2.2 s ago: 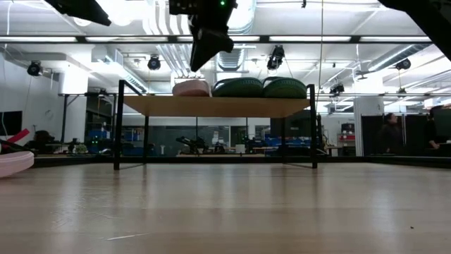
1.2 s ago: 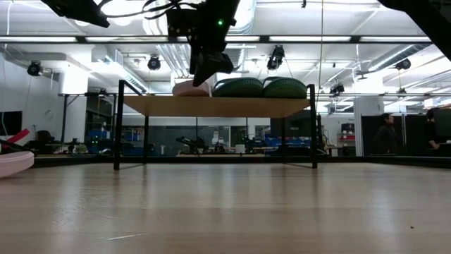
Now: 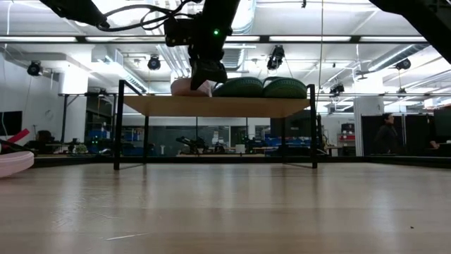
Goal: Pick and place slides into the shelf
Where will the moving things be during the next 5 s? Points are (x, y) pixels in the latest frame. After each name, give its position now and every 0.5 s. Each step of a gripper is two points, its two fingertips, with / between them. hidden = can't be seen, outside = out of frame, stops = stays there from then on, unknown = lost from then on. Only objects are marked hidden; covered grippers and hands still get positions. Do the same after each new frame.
robot's right gripper: (193, 86)/(193, 84) (185, 77)/(185, 75) (194, 81)/(194, 80) (194, 85)/(194, 83) (197, 88)/(196, 83) (196, 83)/(195, 73) (197, 78)/(196, 70) (202, 89)/(200, 83) (194, 87)/(194, 85) (196, 86)/(196, 82) (200, 82)/(198, 73)

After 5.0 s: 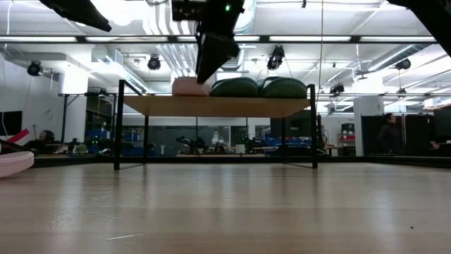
pink slide sandal: (7, 162) (7, 162) (7, 162) (7, 162) (7, 162) (7, 162) (7, 162) (7, 159) (26, 106) (84, 29) (142, 16)
robot's left gripper: (110, 27)/(108, 21) (78, 47)/(63, 27) outside outside outside outside outside outside outside outside outside
robot's right gripper: (200, 82)/(198, 73) (225, 39)/(226, 36) (248, 32)/(249, 30) (264, 41)/(264, 39) (267, 50)/(266, 47) stops

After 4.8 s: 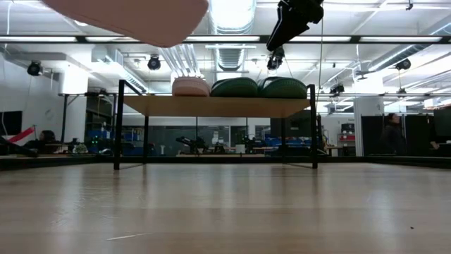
pink slide sandal: (130, 11) (159, 23) (160, 48) (157, 68) (158, 78) (156, 78) (155, 80) stops
robot's left gripper: outside (160, 10)/(160, 10) (151, 46)/(151, 46) (157, 60)/(157, 60) (152, 67)/(152, 67) (153, 67)/(153, 67) (147, 70)/(147, 70) (155, 83)/(155, 83) (157, 88)/(157, 88) (156, 86)/(156, 89) (154, 76)/(153, 83)

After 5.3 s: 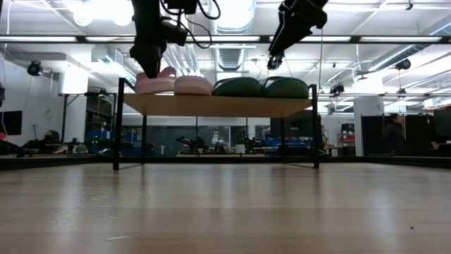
robot's left gripper: (155, 77)/(154, 83) (158, 65)/(156, 68) (166, 48)/(166, 50) (167, 60)/(167, 60) (164, 75)/(164, 75) (165, 92)/(165, 92) (166, 67)/(166, 67) (157, 69)/(155, 73) (161, 74)/(159, 78) (167, 77)/(166, 77) (167, 72)/(167, 72)

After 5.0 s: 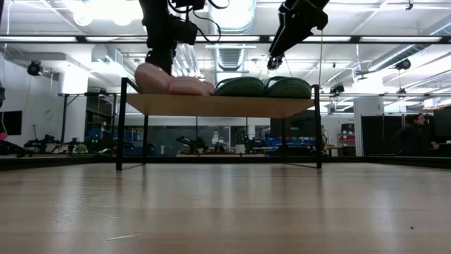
robot's left gripper: (167, 72)/(167, 72) (171, 63)/(171, 63) (171, 77)/(171, 77) (168, 74)/(168, 74) (173, 50)/(170, 50) (160, 65)/(156, 74) (155, 72)/(150, 83) (157, 74)/(153, 85) (156, 79)/(154, 85) (154, 73)/(154, 75) (160, 64)/(159, 65)

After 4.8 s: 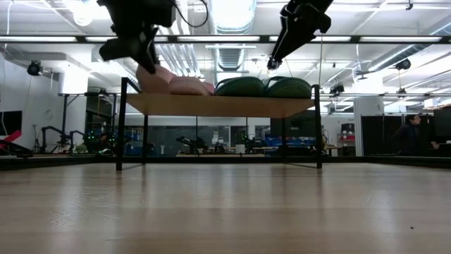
pink slide sandal: (192, 87) (197, 86) (197, 85) (197, 85) (197, 85) (197, 85) (197, 85) (197, 85) (201, 85) (206, 84) (209, 83)
dark green slide sandal: (240, 87) (241, 87) (242, 87) (242, 87) (242, 87) (242, 87) (242, 87) (242, 87) (246, 87) (252, 87) (256, 87)
dark green slide sandal: (288, 87) (289, 87) (290, 87) (290, 87) (290, 87) (290, 87) (290, 87) (290, 87) (292, 87) (298, 87) (301, 87)
wooden shelf with black metal frame: (219, 116) (219, 116) (220, 116) (220, 116) (220, 116) (220, 116) (220, 116) (220, 116) (221, 116) (227, 116) (229, 115)
robot's left gripper: (155, 68)/(154, 70) (161, 64)/(160, 65) (163, 72)/(163, 73) (165, 60)/(160, 67) (162, 30)/(161, 36) (157, 56)/(158, 66) (153, 60)/(153, 71) (153, 67)/(153, 67) (166, 62)/(166, 62) (163, 75)/(163, 75) (168, 72)/(168, 77)

